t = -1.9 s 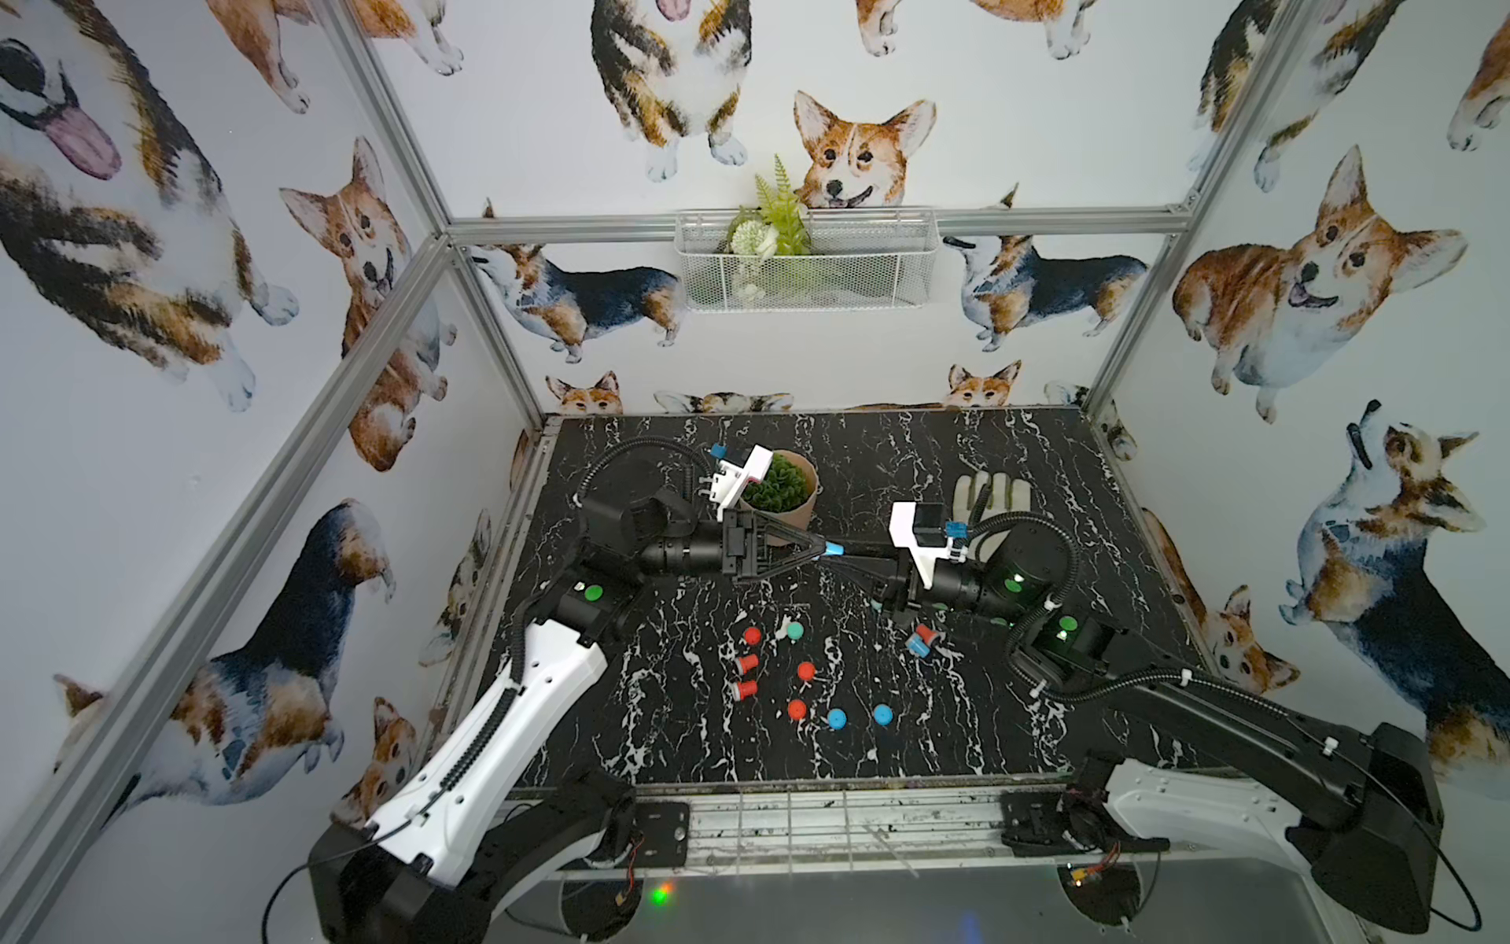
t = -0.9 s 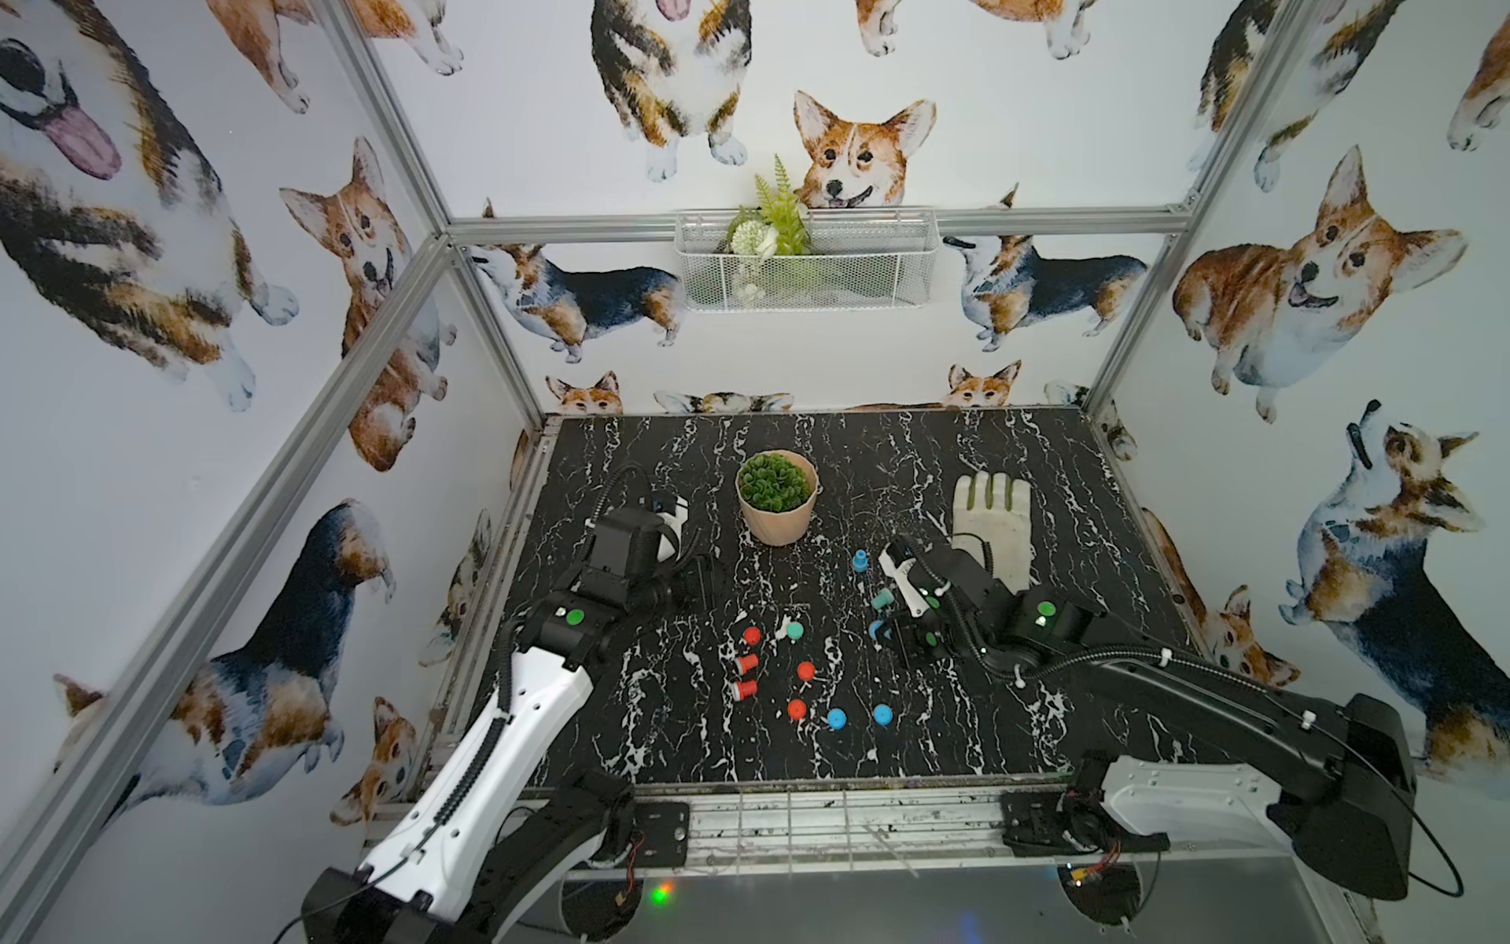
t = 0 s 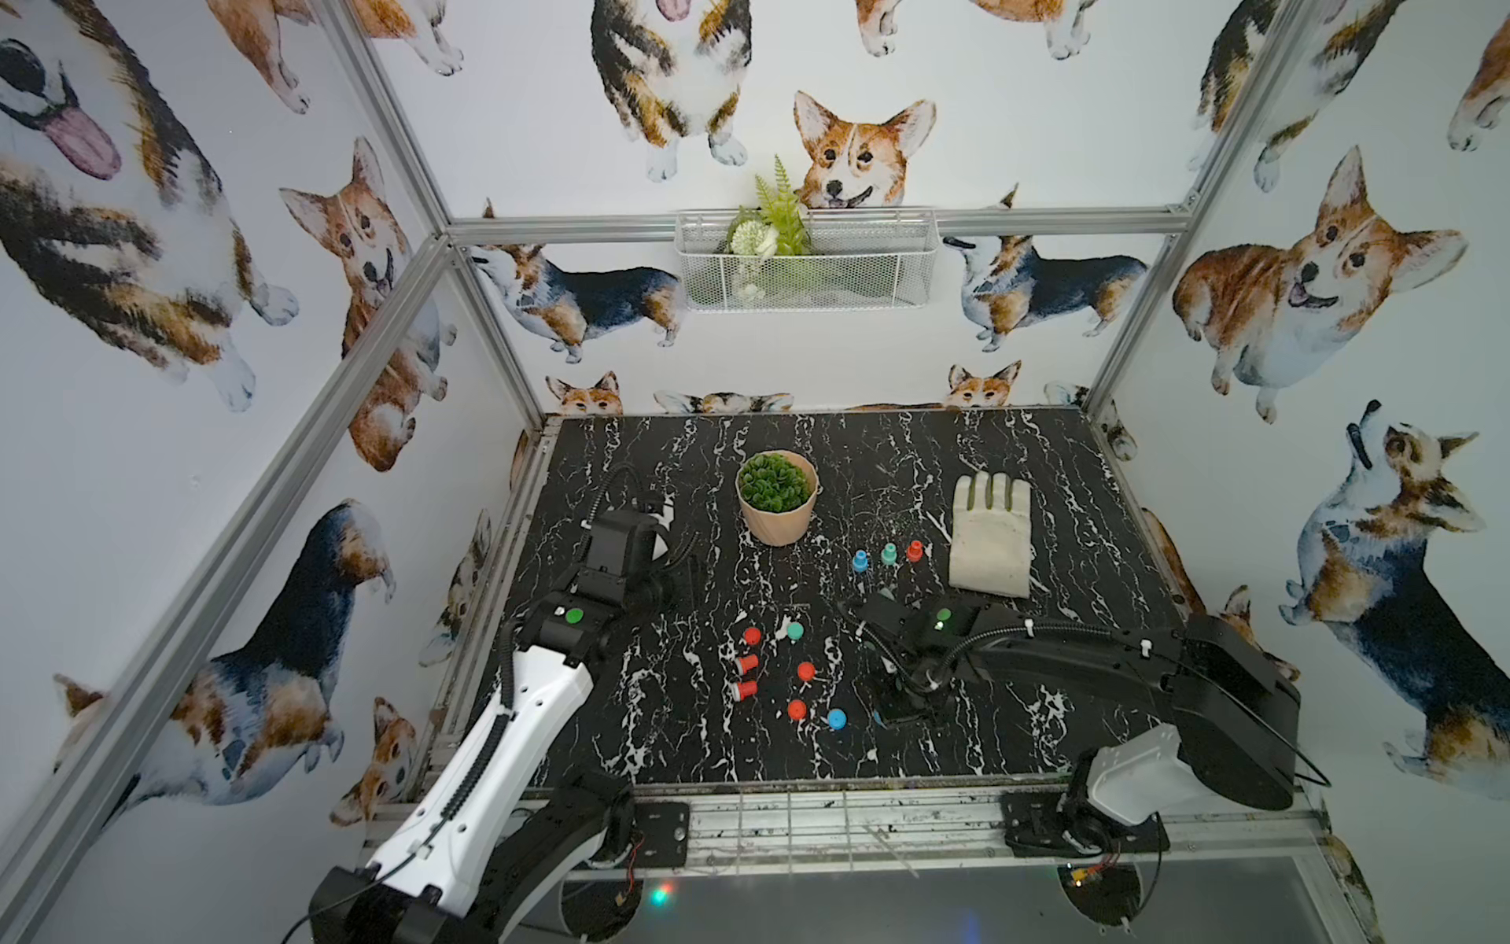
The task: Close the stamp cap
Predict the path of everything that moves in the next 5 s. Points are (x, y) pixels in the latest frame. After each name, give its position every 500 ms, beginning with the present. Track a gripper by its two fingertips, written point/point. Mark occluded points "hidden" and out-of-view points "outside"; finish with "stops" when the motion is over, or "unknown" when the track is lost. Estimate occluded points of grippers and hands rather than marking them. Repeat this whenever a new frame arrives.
right gripper: (890, 703)/(880, 715) (888, 703)/(879, 714) (887, 703)/(878, 713) (887, 703)/(878, 713) (887, 703)/(878, 713) (887, 703)/(878, 713) (887, 703)/(876, 713) (887, 702)/(874, 710) (886, 677)/(872, 683) (909, 614)/(895, 619) (929, 582)/(915, 587)

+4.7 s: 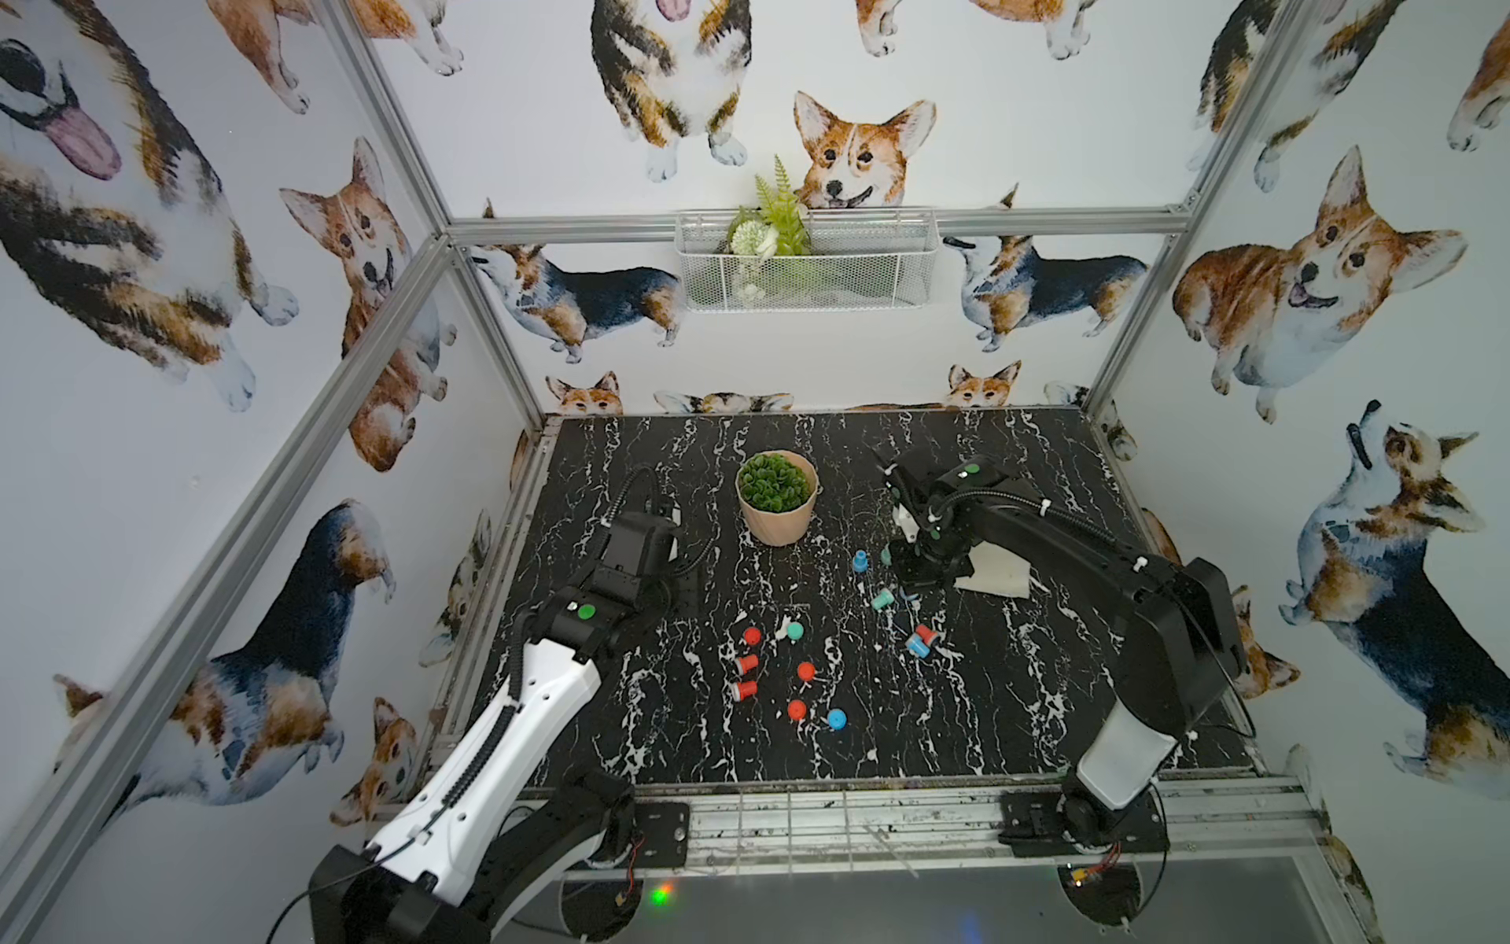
right gripper: (925, 583)/(911, 588) (932, 581)/(918, 586) (938, 581)/(921, 585) (943, 578)/(919, 582) (929, 574)/(904, 580) (902, 578)/(877, 586) (897, 583)/(871, 592) (894, 590)/(871, 599) stops

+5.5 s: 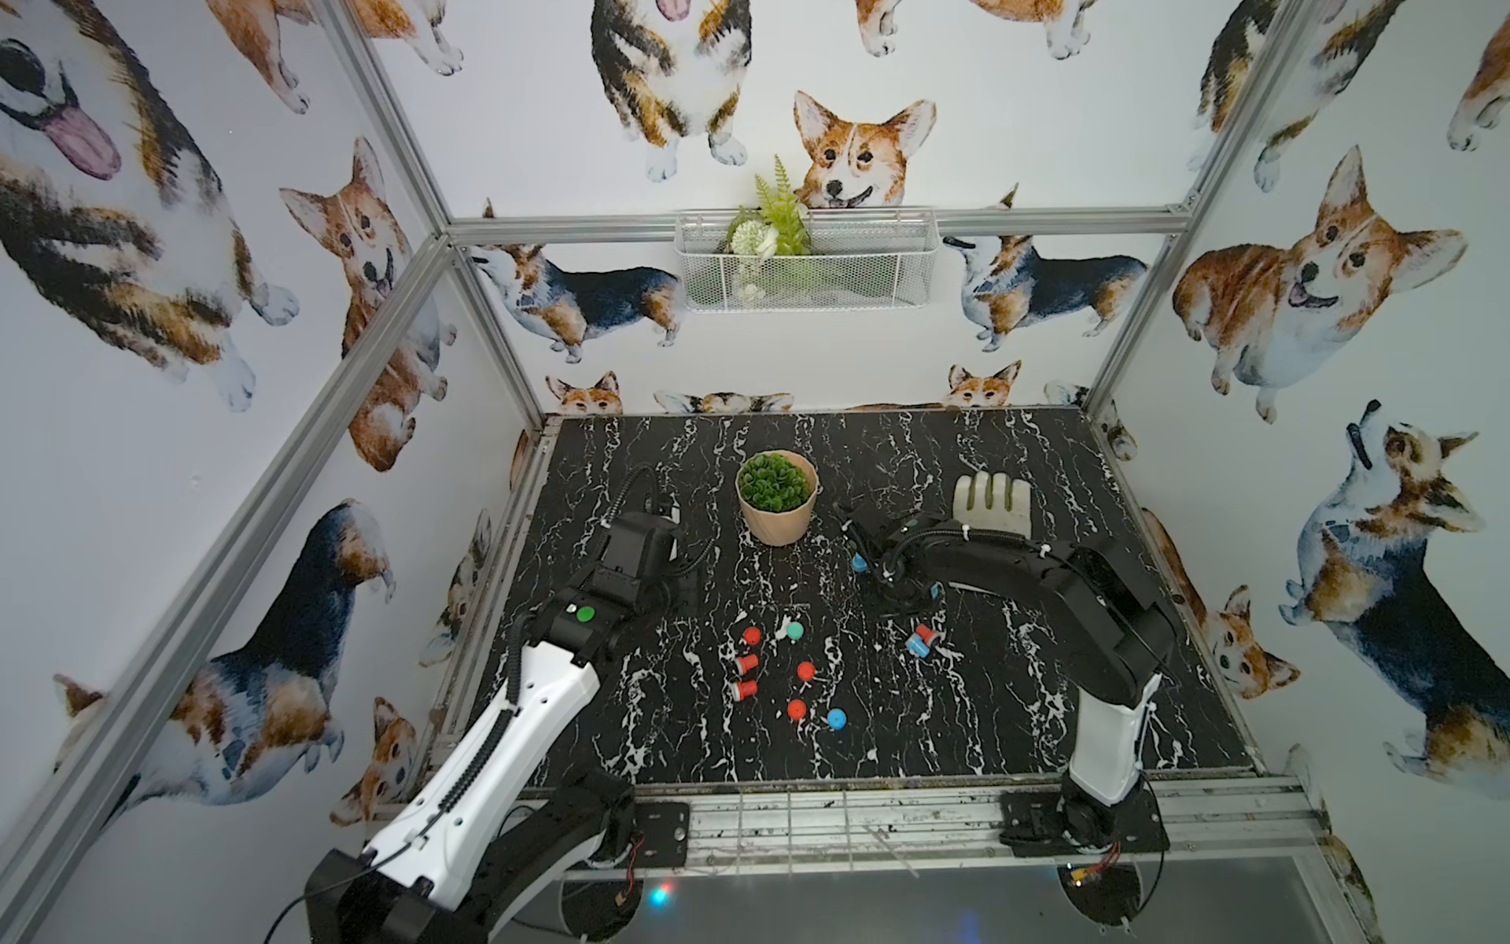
green stamp: hidden hidden hidden hidden hidden (840, 590) (835, 595) (833, 597) hidden hidden (875, 536)
left gripper: (696, 604)/(687, 614) (698, 602)/(689, 611) (698, 602)/(689, 611) (698, 602)/(689, 611) (709, 604)/(700, 613) (754, 593)/(745, 605) (792, 592)/(784, 606) (813, 592)/(806, 607) (822, 591)/(816, 609) (833, 578)/(828, 601) (855, 543)/(852, 563)
right gripper: (887, 595)/(878, 609) (887, 595)/(878, 609) (887, 595)/(878, 609) (887, 595)/(878, 609) (880, 595)/(873, 607) (845, 586)/(840, 598) (838, 588)/(833, 600) (835, 590)/(830, 601) (836, 587)/(831, 599) (843, 579)/(838, 591) (868, 548)/(863, 560)

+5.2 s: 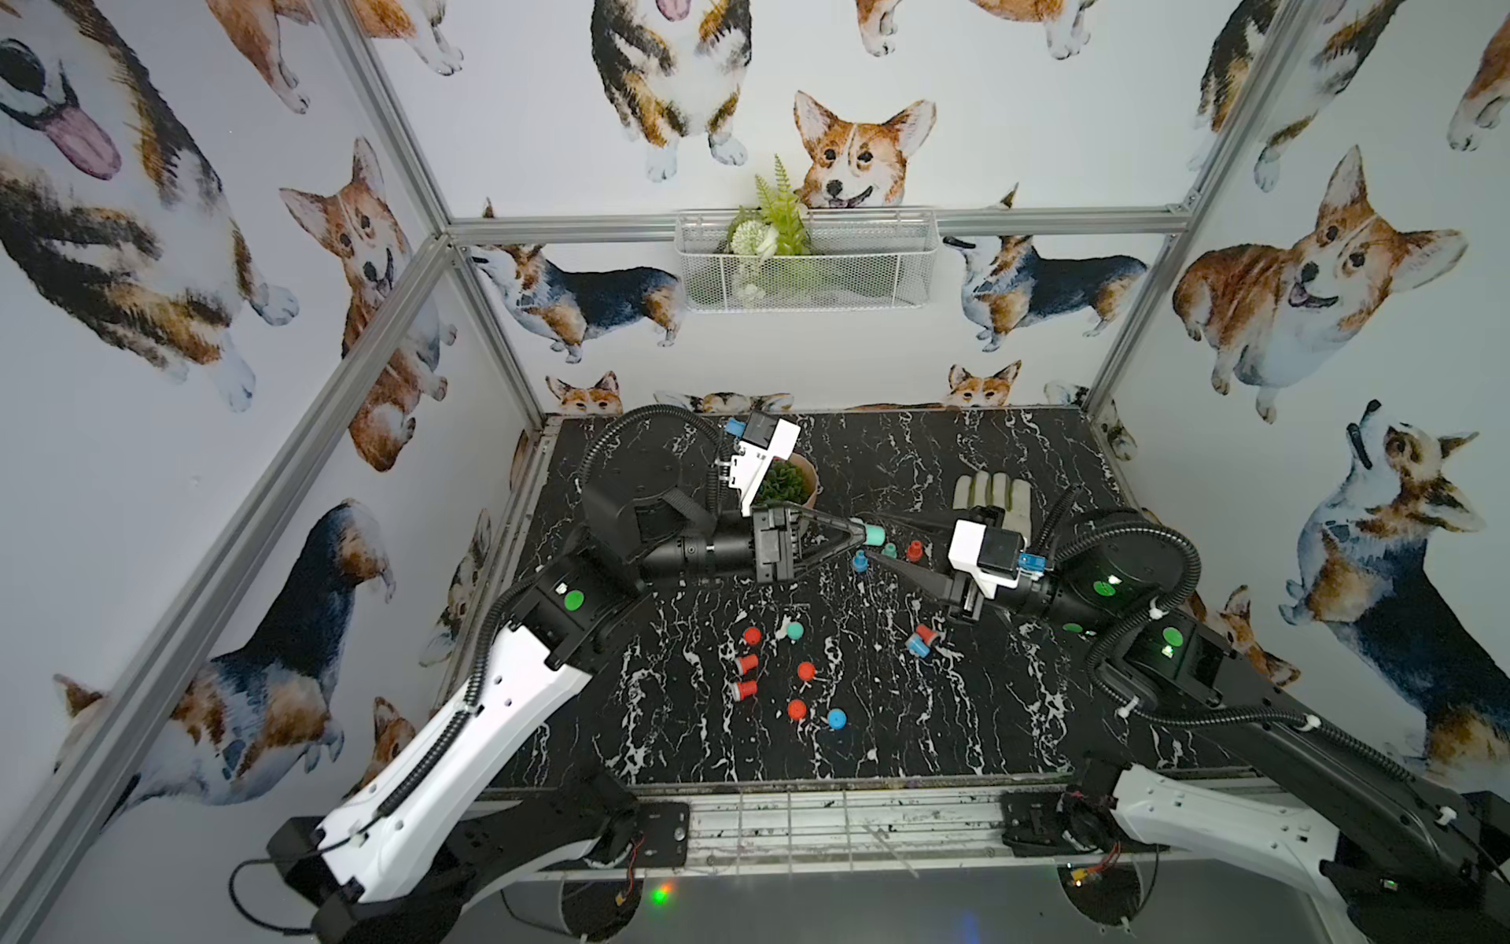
green stamp: (875, 536) (878, 530) (875, 526) (854, 539) (832, 588) (830, 630) hidden hidden hidden hidden hidden
left gripper: (866, 526)/(864, 545) (869, 520)/(867, 539) (864, 517)/(862, 534) (818, 506)/(815, 519) (729, 521)/(725, 532) (679, 573)/(671, 583) (671, 579)/(662, 589) stops
right gripper: (880, 533)/(875, 545) (883, 527)/(878, 539) (881, 524)/(876, 536) (862, 536)/(858, 548) (840, 582)/(837, 595) (840, 615)/(834, 628) (830, 603)/(820, 614) (806, 609)/(795, 617) (802, 618)/(789, 625) stops

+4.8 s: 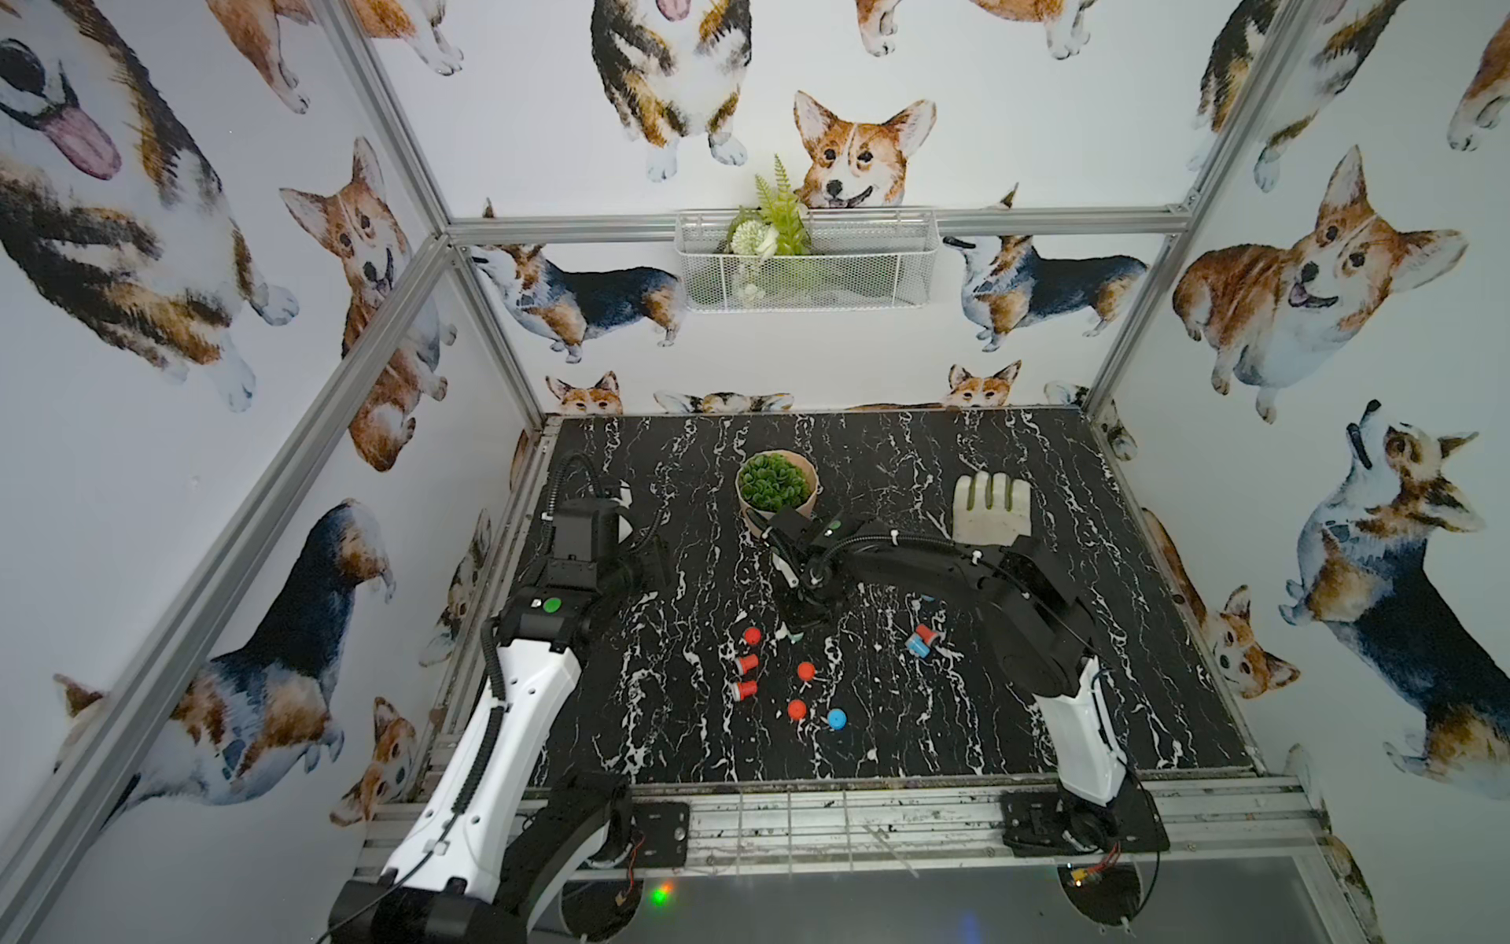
green stamp cap: (795, 630) hidden hidden hidden hidden hidden (899, 595) (899, 595) (899, 595) hidden hidden
right gripper: (802, 623)/(788, 630) (802, 623)/(788, 630) (802, 623)/(790, 632) (811, 630)/(797, 638) (860, 632)/(846, 639) (901, 595)/(887, 599) (906, 585)/(892, 590) (913, 581)/(887, 585) (920, 581)/(894, 585) (930, 635)/(906, 644) (928, 641)/(904, 652)

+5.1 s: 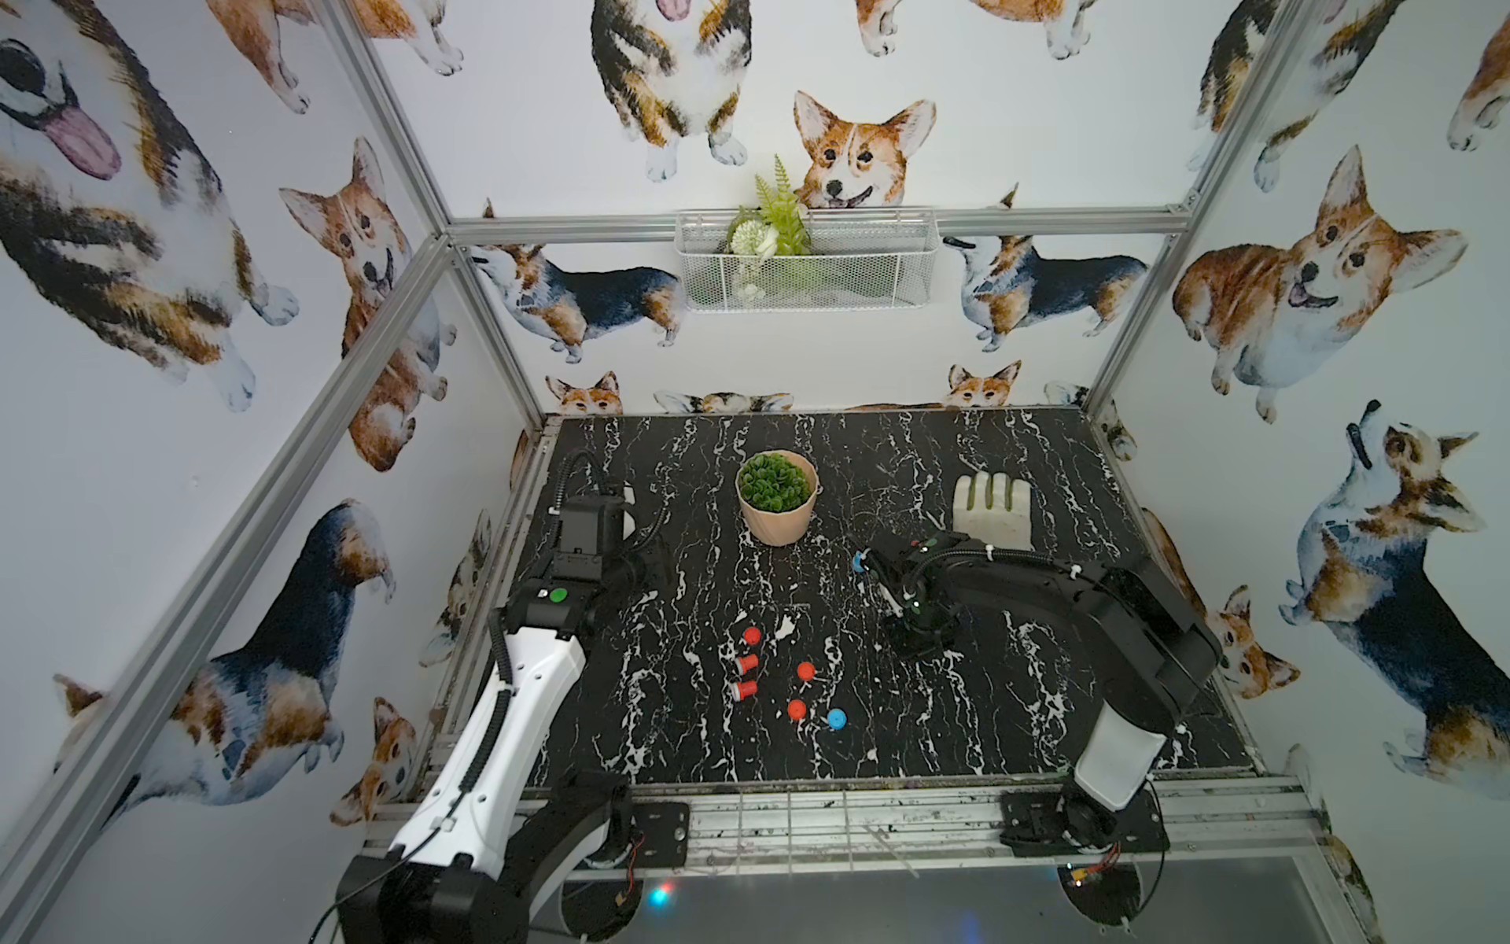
left gripper: (670, 578)/(661, 588) (670, 578)/(661, 588) (670, 578)/(661, 588) (670, 578)/(661, 588) (677, 578)/(668, 588) (698, 576)/(689, 588) (753, 581)/(743, 592) (802, 599)/(795, 614) (819, 604)/(812, 621) (826, 604)/(821, 623) (833, 599)/(828, 621)
right gripper: (927, 642)/(904, 654) (925, 642)/(908, 654) (922, 642)/(911, 654) (922, 641)/(910, 653) (914, 638)/(903, 650) (897, 632)/(887, 644) (854, 609)/(849, 621) (845, 611)/(840, 623) stops

